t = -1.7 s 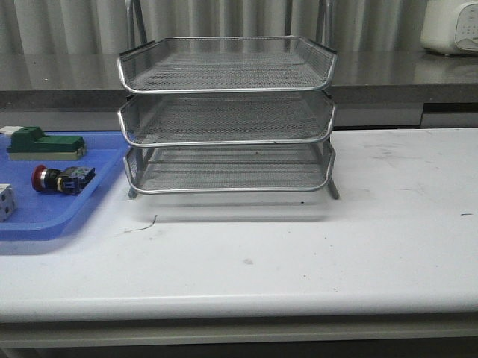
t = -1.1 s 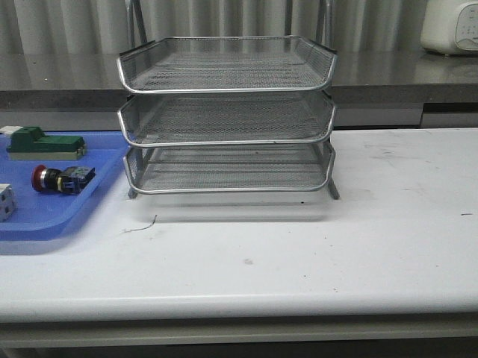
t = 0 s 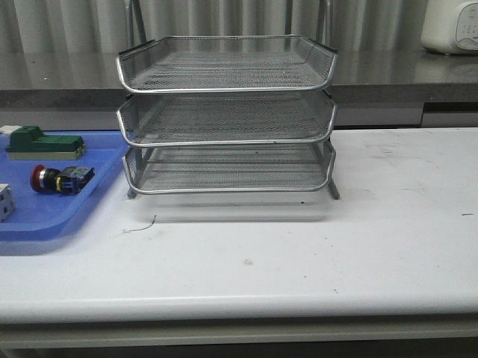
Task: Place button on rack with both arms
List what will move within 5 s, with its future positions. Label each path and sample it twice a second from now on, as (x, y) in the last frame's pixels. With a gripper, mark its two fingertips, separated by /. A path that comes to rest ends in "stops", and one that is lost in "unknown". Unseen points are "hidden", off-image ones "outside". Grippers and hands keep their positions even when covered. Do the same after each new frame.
silver wire mesh tray: (226, 116) (226, 116) (226, 116) (226, 116) (226, 116) (226, 116) (226, 116) (226, 116) (226, 116) (227, 132) (227, 150)
robot's right gripper: outside outside outside outside outside (353, 120)/(400, 151) (301, 100)/(330, 134) (312, 119)/(331, 145) (315, 127)/(319, 133) (325, 145)/(329, 150) (350, 184)/(356, 190)

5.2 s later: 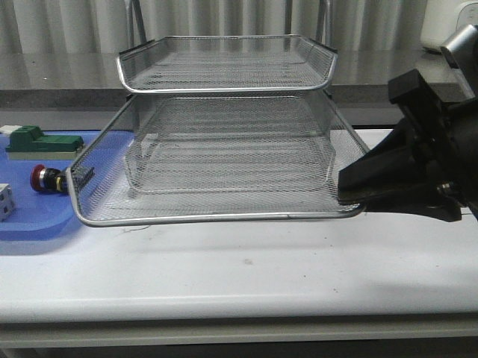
robot's left gripper: outside outside outside outside outside outside outside outside (19, 149)/(39, 166) (43, 176)/(59, 193) (62, 180)/(75, 199)
robot's right gripper: (344, 182)/(360, 202) (395, 122)/(423, 146) (466, 22)/(466, 22) outside outside stops

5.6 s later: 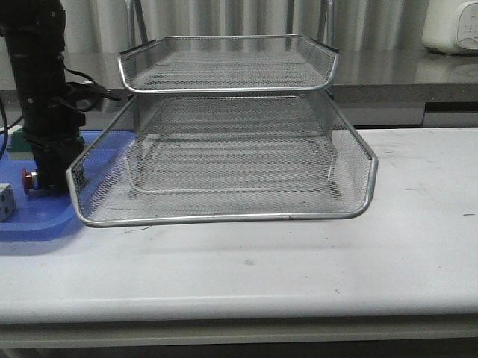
red mushroom push button: (55, 180) (8, 90) (16, 20) (209, 92) (217, 145) (218, 150) stops
robot's left gripper: (60, 183)/(67, 192) (10, 94)/(25, 100) (15, 30)/(31, 32) (218, 93)/(235, 100) (225, 147)/(240, 158) (220, 138)/(246, 155) (217, 88)/(229, 93) (55, 60)/(55, 60) outside outside outside

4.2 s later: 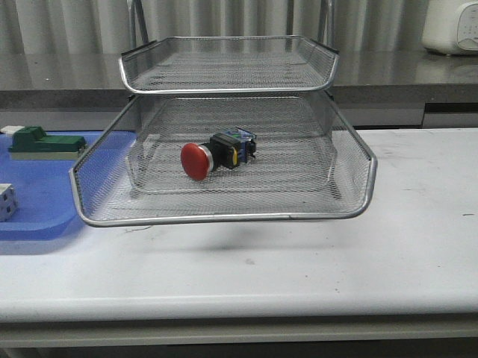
red mushroom push button: (219, 153) (219, 153) (219, 153) (219, 153) (219, 153) (219, 153) (217, 144) (222, 116) (223, 110) stops
silver wire mesh tray: (225, 156) (225, 156) (225, 156) (225, 156) (225, 156) (225, 156) (224, 147) (226, 122) (226, 116) stops
robot's right gripper: outside outside outside outside (257, 184)/(257, 184) (173, 281)/(173, 281) (185, 246)/(185, 246) (203, 180)/(203, 180) (213, 167)/(213, 167) (277, 73)/(277, 73) outside

